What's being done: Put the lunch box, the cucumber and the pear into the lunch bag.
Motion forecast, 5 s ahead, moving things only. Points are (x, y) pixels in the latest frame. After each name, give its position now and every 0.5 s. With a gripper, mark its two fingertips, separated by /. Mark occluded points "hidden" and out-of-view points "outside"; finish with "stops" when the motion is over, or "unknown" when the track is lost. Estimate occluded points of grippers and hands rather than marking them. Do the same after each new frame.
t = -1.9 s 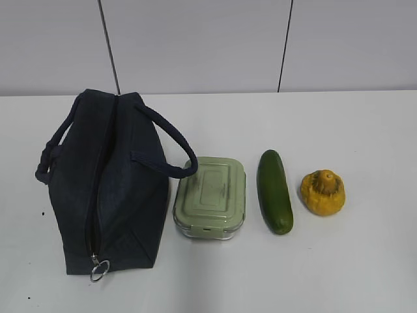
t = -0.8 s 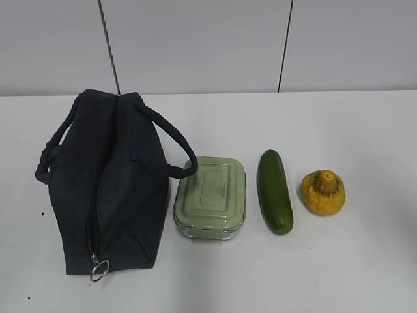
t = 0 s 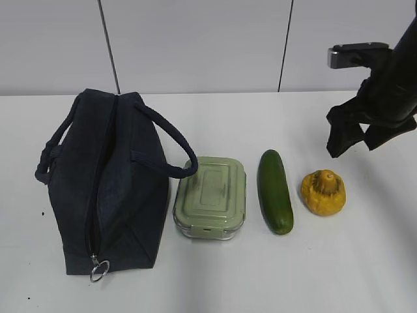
navy lunch bag: (109, 184) (109, 184) (109, 184) (109, 184) (109, 184) (109, 184) (109, 184) (113, 184) (115, 185) (110, 182) (103, 177)
yellow pear: (323, 192) (323, 192) (323, 192) (324, 193) (320, 182) (297, 133) (256, 68) (177, 53) (98, 91) (86, 134) (92, 173)
robot's left gripper: outside outside outside outside outside outside (9, 172)/(27, 169) (66, 201)/(82, 199) (79, 199)/(79, 199) (61, 183)/(61, 183) (56, 183)/(56, 183)
robot's right gripper: (334, 151)/(367, 145) (310, 171)/(340, 164) (313, 185)/(341, 176) (322, 183)/(337, 178) (319, 179)/(331, 175) (311, 121)/(323, 117) (261, 51)/(272, 53) (186, 23)/(198, 30) (96, 61)/(110, 68) (120, 118)/(131, 120) (109, 94)/(137, 102)

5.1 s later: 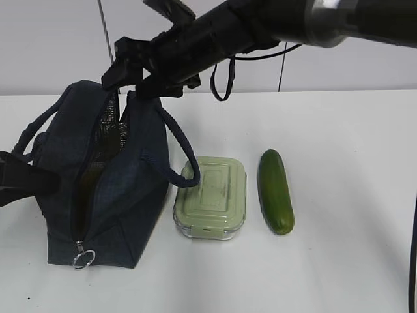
green cucumber: (275, 192) (275, 192) (275, 191) (276, 189) (277, 186) (272, 173) (242, 114) (204, 102) (160, 121) (116, 140) (107, 147)
yellow pear: (93, 183) hidden hidden hidden hidden hidden hidden hidden hidden (96, 202) (96, 202)
robot's right gripper: (111, 83)/(139, 93) (212, 60)/(237, 67) (257, 101)/(285, 100) (266, 153)/(293, 152) (258, 193)/(286, 190) (257, 170)/(278, 167) (241, 103)/(264, 103) (170, 90)/(193, 95) (91, 83)/(118, 94) (86, 126)/(112, 140) (82, 125)/(115, 143)

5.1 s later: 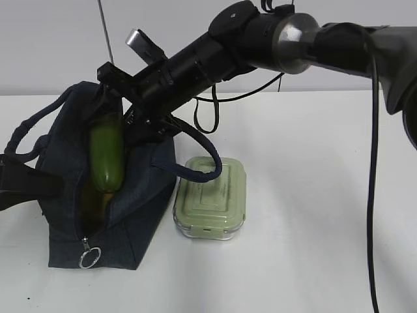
robot's right gripper: (85, 121)/(117, 140) (97, 86)/(129, 105) (149, 44)/(180, 46) (230, 39)/(258, 36) (285, 97)/(311, 99) (274, 128)/(295, 136) (262, 164)/(278, 173) (258, 159)/(274, 168) (244, 180)/(265, 192) (227, 181)/(250, 194) (219, 194)/(240, 206)

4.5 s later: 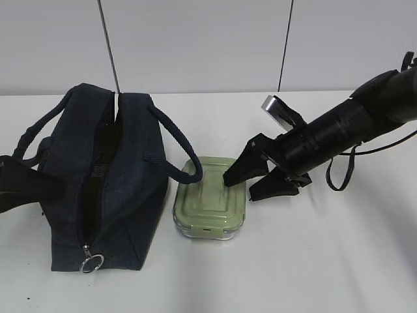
green lidded lunch box: (210, 198) (207, 198) (204, 198) (220, 188) (236, 177) (241, 166) (246, 144) (243, 105) (214, 72) (132, 64) (117, 103)
robot's right gripper: (227, 181)/(249, 194) (218, 195)/(239, 207) (217, 195)/(230, 204) (226, 183)/(239, 192) (251, 172)/(262, 181) (255, 165)/(265, 175) (260, 144)/(270, 155) (258, 99)/(267, 113) (239, 68)/(248, 83) (159, 57)/(172, 74) (126, 93)/(139, 111)

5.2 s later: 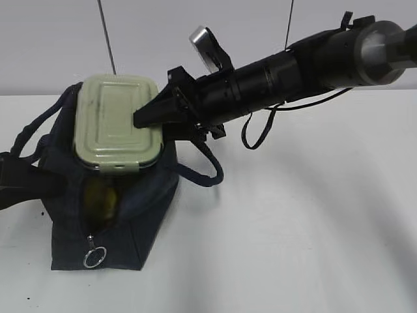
navy lunch bag: (106, 177) (111, 179) (109, 178) (109, 177) (109, 177) (109, 177) (125, 170) (159, 167) (197, 164) (212, 163) (211, 163)
green lidded lunch box: (119, 124) (135, 164) (132, 169) (131, 170) (131, 170) (131, 170) (146, 165) (176, 159) (208, 152) (221, 150) (220, 151)
robot's left gripper: (62, 186)/(62, 186) (63, 185)/(63, 185) (63, 185)/(63, 185) (63, 186)/(63, 186) (63, 186)/(63, 186) (63, 186)/(63, 186) (73, 171)/(73, 171) (129, 162)/(129, 162) (172, 171)/(172, 171) (175, 172)/(175, 172) (175, 173)/(175, 173)
robot's right gripper: (136, 117)/(151, 130) (151, 159)/(168, 166) (124, 127)/(147, 138) (124, 99)/(149, 108) (164, 137)/(189, 136) (169, 156)/(180, 155) (188, 148)/(188, 148) (242, 118)/(242, 118) (270, 124)/(270, 124) (262, 124)/(268, 122) (241, 125)/(269, 120)

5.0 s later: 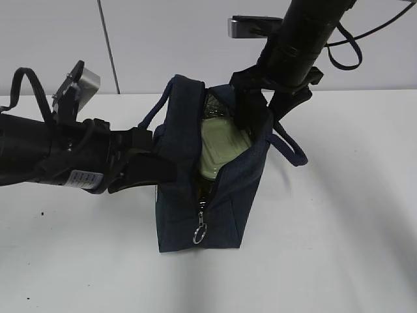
robot's left gripper: (175, 173)/(175, 173) (175, 173)/(175, 173) (175, 172)/(175, 172) (175, 173)/(175, 173) (175, 173)/(175, 173) (175, 174)/(175, 174) (171, 178)/(176, 175) (156, 176)/(175, 172) (162, 179)/(180, 176) (168, 194)/(182, 191) (178, 182)/(180, 181)
robot's right gripper: (241, 125)/(269, 120) (258, 92)/(288, 85) (288, 128)/(317, 117) (276, 193)/(294, 176) (246, 257)/(260, 237) (250, 248)/(268, 232) (244, 227)/(263, 218) (242, 248)/(259, 230) (237, 251)/(249, 226) (229, 293)/(236, 266) (216, 266)/(223, 240)

